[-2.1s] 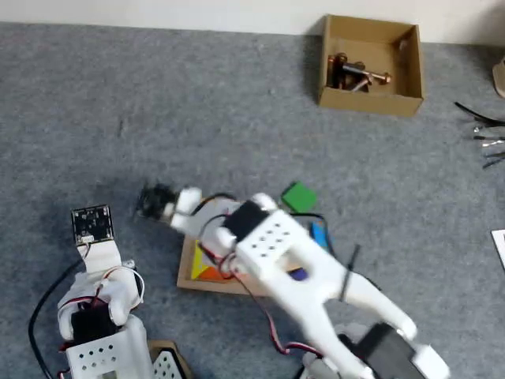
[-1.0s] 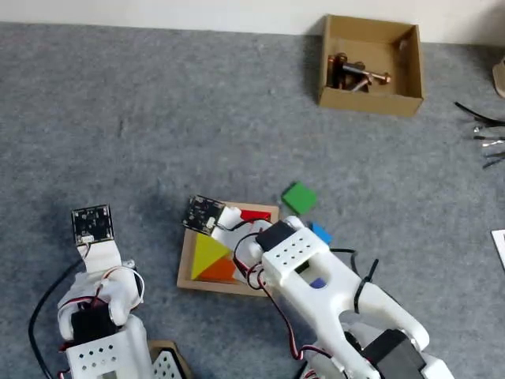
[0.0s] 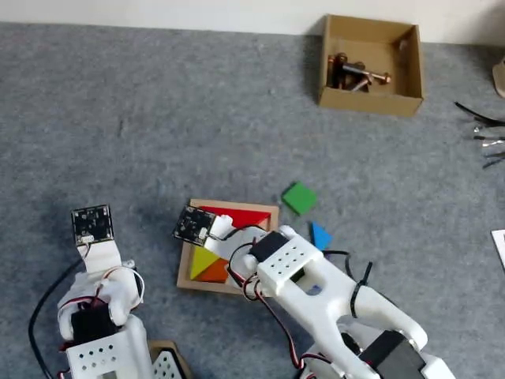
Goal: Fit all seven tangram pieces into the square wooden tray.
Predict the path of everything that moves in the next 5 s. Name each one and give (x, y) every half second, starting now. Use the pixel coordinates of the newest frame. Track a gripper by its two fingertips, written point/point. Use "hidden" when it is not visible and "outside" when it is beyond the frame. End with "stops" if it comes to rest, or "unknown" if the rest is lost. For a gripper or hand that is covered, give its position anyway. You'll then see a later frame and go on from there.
right gripper: (239, 270)/(243, 263) (232, 272)/(235, 265) (233, 269)/(237, 262) (248, 240)/(254, 234) (289, 208)/(298, 203) (305, 201)/(316, 197) (307, 211)/(319, 206) (308, 221)/(323, 216) (309, 236)/(327, 229) (310, 248)/(330, 240) (310, 246)/(328, 237)

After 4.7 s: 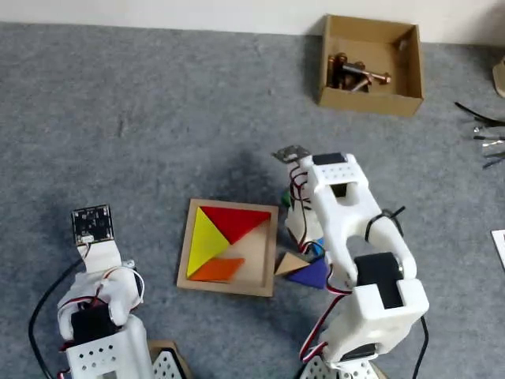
small blue triangle: (319, 244) (318, 242) (317, 241) (316, 241) (314, 239) (297, 243) (265, 247) (248, 250) (239, 263) hidden hidden
right gripper: (310, 247)/(330, 238) (309, 245)/(327, 236) (309, 242)/(326, 234) (309, 240)/(323, 233) (307, 238)/(321, 231) (290, 242)/(304, 234) (258, 248)/(269, 238) (241, 253)/(251, 241) (235, 266)/(241, 252) (231, 266)/(237, 249) (232, 261)/(238, 245)

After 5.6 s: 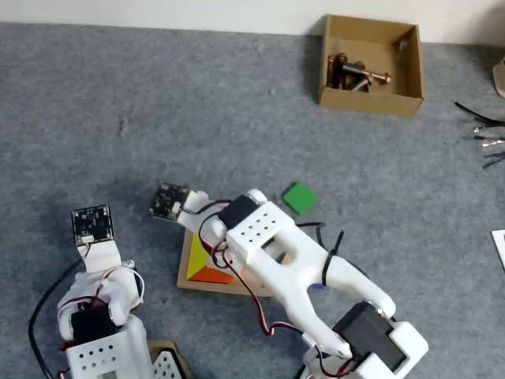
right gripper: (233, 256)/(239, 242) (239, 258)/(245, 246) (244, 260)/(251, 249) (250, 261)/(256, 253) (245, 263)/(250, 255) (238, 263)/(242, 256) (234, 256)/(239, 249) (245, 241)/(251, 235) (273, 246)/(281, 240) (301, 252)/(311, 246) (310, 287)/(328, 276)

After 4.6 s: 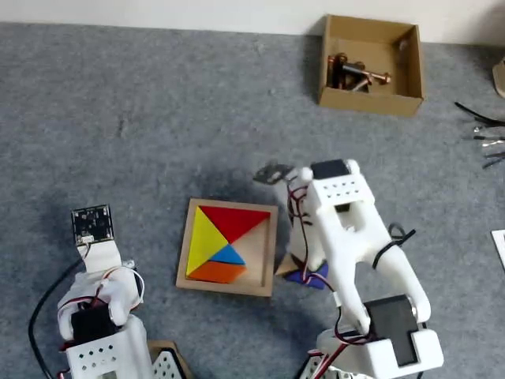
purple triangle: (312, 273) (312, 273) (311, 270) (311, 255) (314, 242) (315, 239) (315, 239) (315, 238) (315, 234) (315, 231) (315, 227)
small tan triangle: (290, 264) (290, 264) (289, 261) (286, 252) stops
right gripper: (303, 263)/(315, 256) (310, 286)/(328, 274) (307, 275)/(327, 264) (307, 260)/(327, 248) (321, 249)/(341, 239) (317, 245)/(340, 239) (309, 243)/(336, 242) (303, 238)/(332, 240) (302, 231)/(331, 233) (302, 225)/(330, 228) (303, 220)/(330, 223)

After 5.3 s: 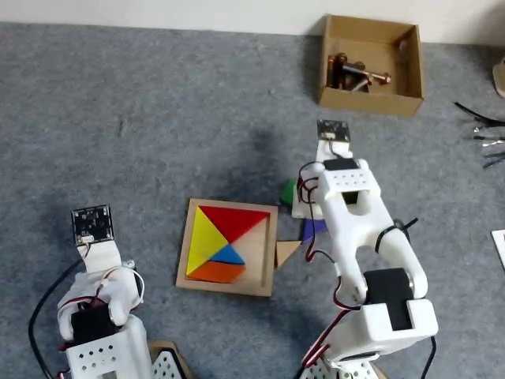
purple triangle: (315, 225) (315, 228) (315, 232) (316, 235) (317, 235) (318, 234) (318, 234) hidden (318, 235) stops
right gripper: (304, 217)/(330, 220) (304, 221)/(330, 224) (304, 225)/(329, 227) (307, 231)/(329, 229) (308, 227)/(330, 225) (309, 223)/(330, 221) (307, 218)/(328, 216) (305, 229)/(326, 227) (306, 238)/(327, 238) (308, 232)/(329, 234) (309, 231)/(329, 232)

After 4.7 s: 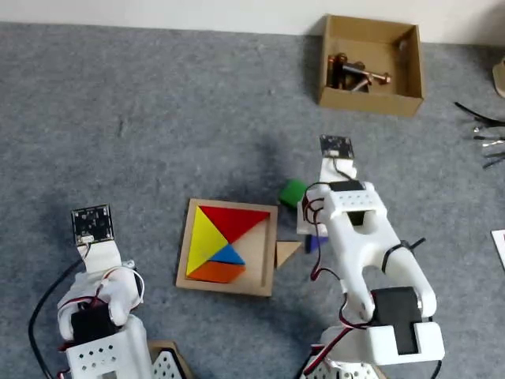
purple triangle: (318, 235) (318, 235) (318, 235) (307, 252) (305, 256) stops
right gripper: (309, 231)/(330, 232) (309, 231)/(329, 232) (310, 231)/(327, 233) (312, 231)/(322, 232) (314, 223)/(322, 224) (311, 219)/(320, 218) (302, 218)/(313, 215) (297, 210)/(309, 204) (290, 191)/(306, 180) (286, 194)/(305, 178) (286, 208)/(307, 189)

